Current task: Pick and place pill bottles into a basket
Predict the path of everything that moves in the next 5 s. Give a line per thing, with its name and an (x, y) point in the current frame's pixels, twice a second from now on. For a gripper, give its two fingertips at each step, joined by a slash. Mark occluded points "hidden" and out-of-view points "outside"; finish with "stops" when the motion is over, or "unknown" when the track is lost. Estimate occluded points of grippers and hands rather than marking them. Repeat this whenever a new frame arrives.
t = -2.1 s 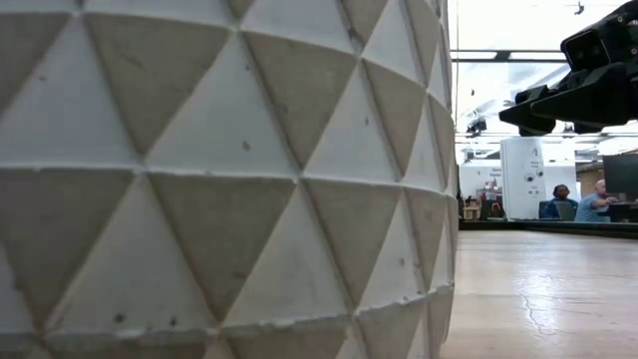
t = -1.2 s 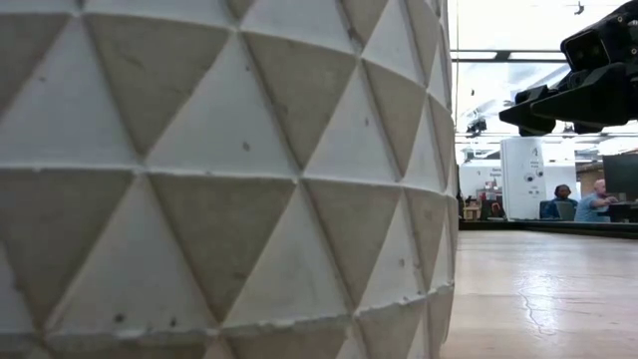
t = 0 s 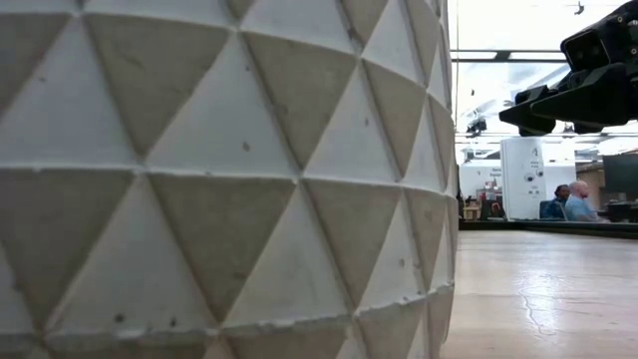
robot's left gripper: (134, 173)/(108, 170) (126, 179)/(100, 178) (130, 179)/(106, 177) (137, 167)/(120, 165) (221, 102)/(209, 97) (276, 74)/(273, 72) (287, 89)/(286, 87) (311, 96)/(312, 93) (321, 128)/(321, 127) (316, 152)/(316, 152) (312, 176)/(311, 177)

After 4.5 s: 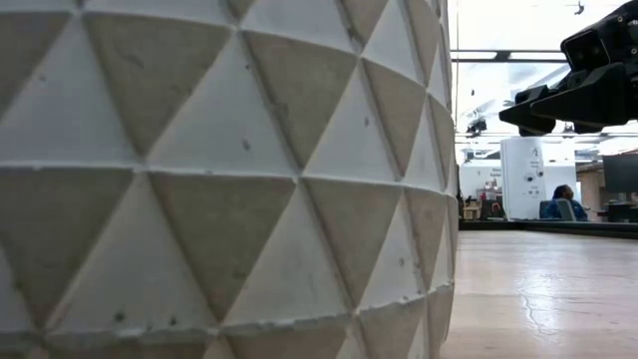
robot's left gripper: (315, 153)/(316, 153) (312, 176)/(312, 177) (311, 177)/(311, 178) (311, 177)/(312, 178) (314, 176)/(314, 178) (313, 166)/(314, 167) (311, 127)/(311, 124) (288, 95)/(281, 87) (225, 100)/(212, 95) (193, 122)/(182, 121) (197, 140)/(189, 142)

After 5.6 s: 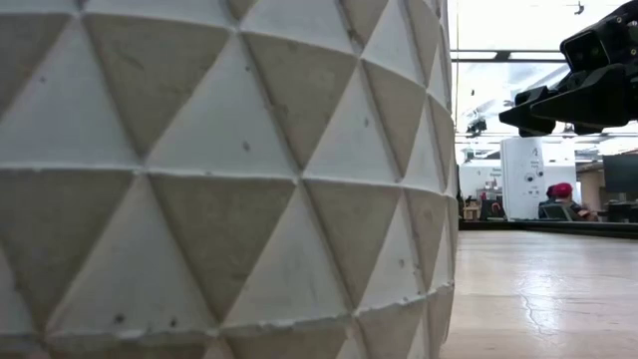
robot's left gripper: (191, 162)/(182, 164) (191, 169)/(182, 171) (185, 175)/(176, 177) (185, 178)/(181, 179) (194, 170)/(194, 170) (197, 168)/(196, 168) (220, 155)/(217, 158) (240, 143)/(235, 149) (263, 141)/(261, 141) (285, 172)/(283, 174) (281, 181)/(278, 183)

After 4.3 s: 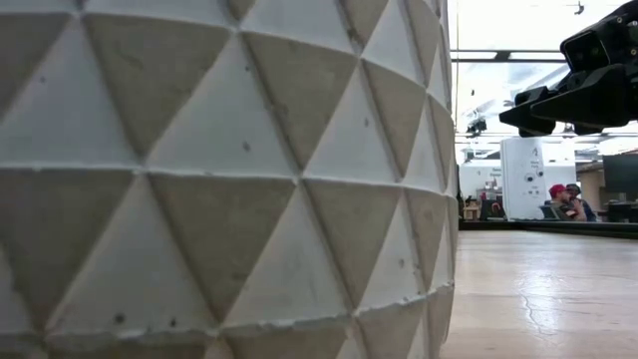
robot's left gripper: (277, 164)/(274, 166) (284, 179)/(281, 181) (280, 182)/(277, 183) (284, 180)/(281, 180) (287, 185)/(285, 185) (268, 126)/(269, 125) (255, 92)/(255, 91) (247, 135)/(249, 137) (233, 129)/(249, 130) (247, 143)/(268, 143) (273, 174)/(297, 172)

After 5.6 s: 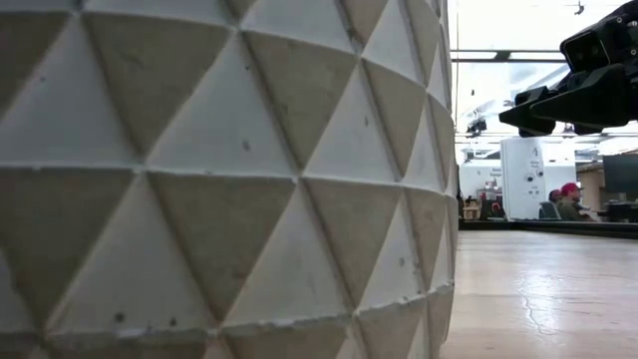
robot's left gripper: (267, 196)/(293, 196) (258, 195)/(283, 198) (239, 203)/(264, 208) (243, 213)/(261, 217) (251, 211)/(264, 213) (275, 152)/(287, 151) (291, 43)/(297, 29) (289, 12)/outside outside outside outside
robot's right gripper: (529, 111)/(501, 117) (528, 111)/(501, 117) (528, 111)/(501, 117) (528, 111)/(501, 117) (528, 111)/(501, 117) (529, 111)/(501, 117) (528, 111)/(501, 117) (528, 111)/(501, 117) (528, 112)/(501, 118) outside/(505, 11) outside

